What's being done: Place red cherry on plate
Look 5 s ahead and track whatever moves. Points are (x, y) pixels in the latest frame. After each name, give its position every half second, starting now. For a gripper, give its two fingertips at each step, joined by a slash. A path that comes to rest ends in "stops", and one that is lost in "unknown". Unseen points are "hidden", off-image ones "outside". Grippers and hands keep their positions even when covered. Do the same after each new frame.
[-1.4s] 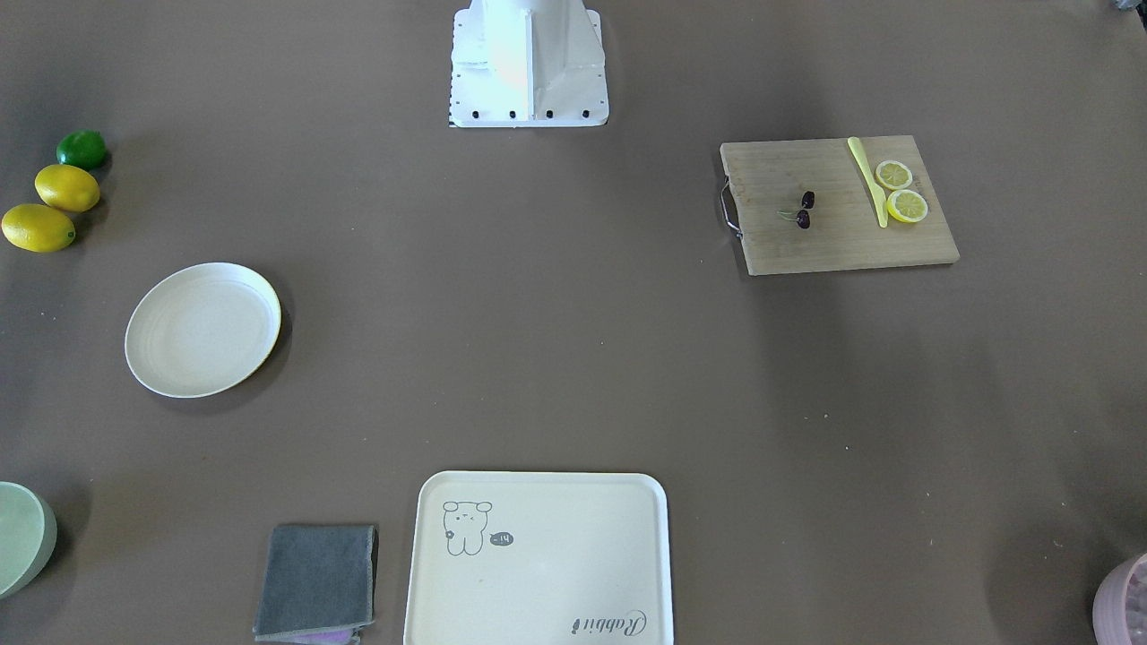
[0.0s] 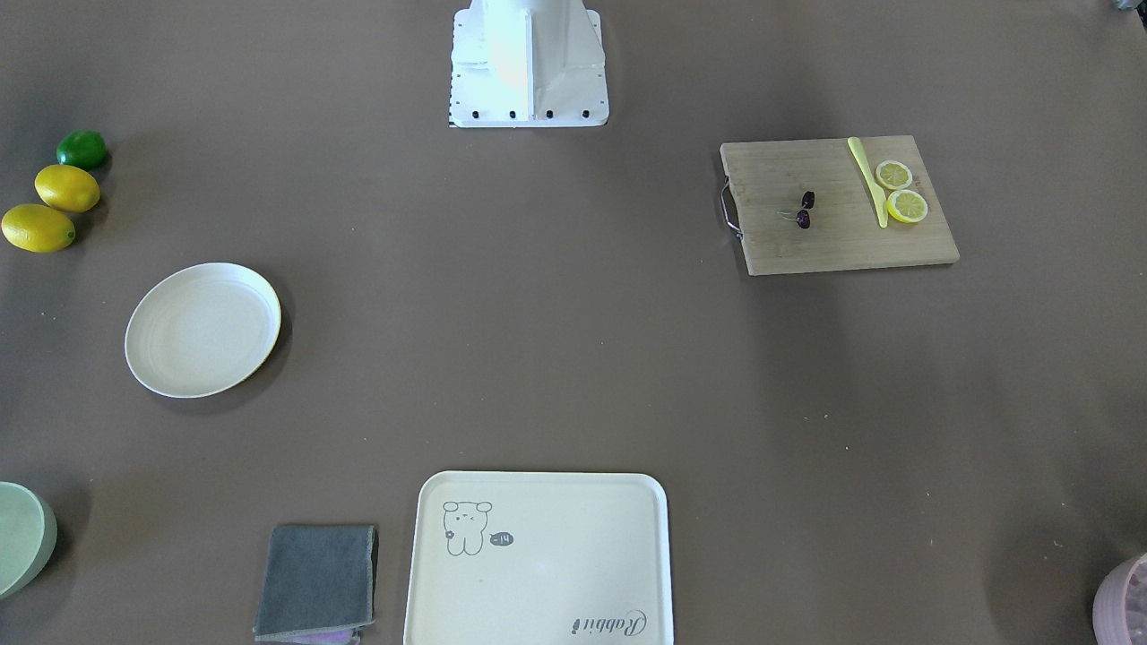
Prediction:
round white plate: (203, 330) (203, 330) (203, 330) (203, 330) (203, 330) (203, 330) (203, 330) (204, 330) (208, 330) (267, 313) (376, 282)
robot's left gripper: outside outside outside outside outside outside outside outside outside outside (1133, 196)/(1080, 193)
robot's right gripper: outside outside outside outside outside outside (90, 312)/(28, 320) (159, 320)/(105, 327) (161, 326)/(124, 331) (163, 331)/(160, 331) (288, 301)/(285, 301)

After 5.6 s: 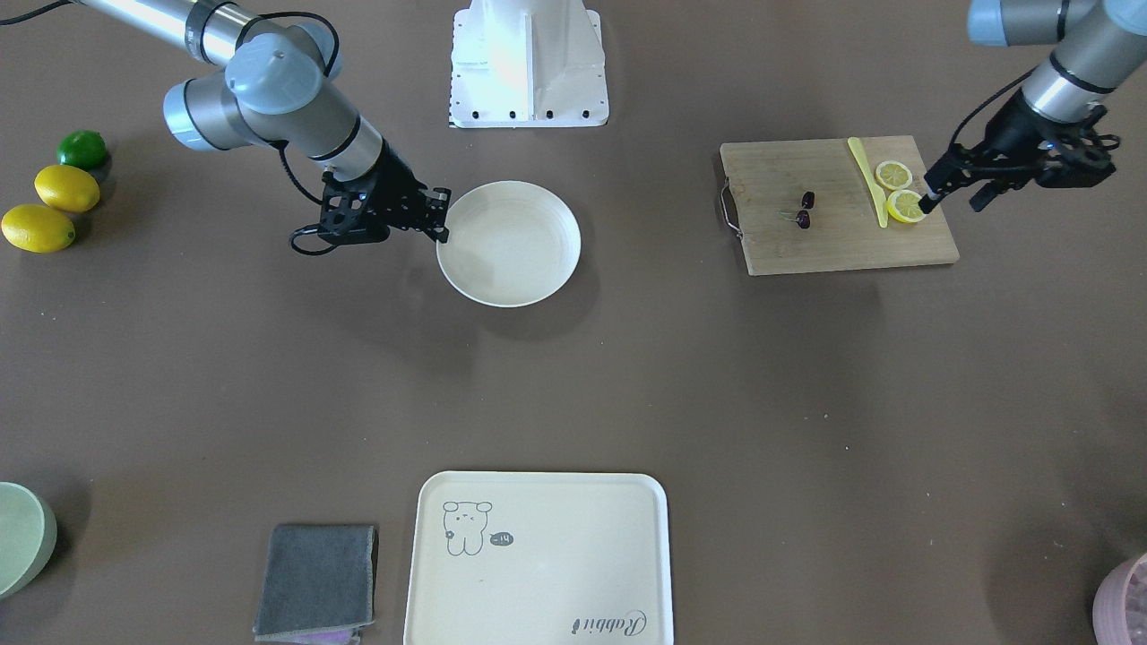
round white plate: (509, 244) (524, 238) (539, 232) (554, 226) stops
pair of dark red cherries: (805, 211) (805, 211) (805, 211) (805, 211) (755, 213) (698, 215) (569, 211) (554, 242) stops
robot's left gripper: (971, 210)/(922, 211) (874, 211)/(828, 210) (834, 211)/(793, 208) (816, 214)/(791, 212) (793, 210)/(789, 210) (700, 213)/(696, 212) (572, 209)/(570, 209) (561, 208)/(547, 207) (652, 200)/(590, 200) (851, 251)/(778, 242) (1135, 263)/(1053, 245)
robot's right gripper: (445, 237)/(443, 238) (484, 217)/(481, 217) (501, 215)/(476, 218) (509, 211)/(458, 217) (501, 211)/(450, 217) (408, 227)/(356, 230) (324, 240)/(270, 244) (291, 248)/(236, 252) (240, 257)/(181, 264) (126, 249)/(62, 262) outside

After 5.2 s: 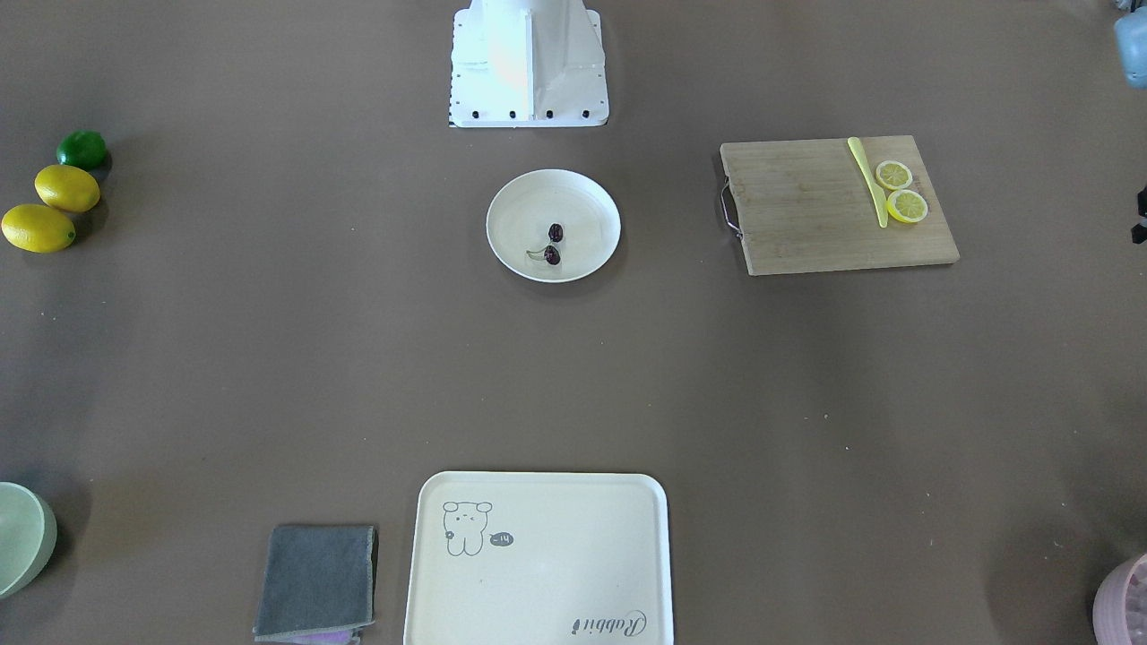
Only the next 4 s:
robot's left gripper: outside/(1133, 240) outside outside outside stops

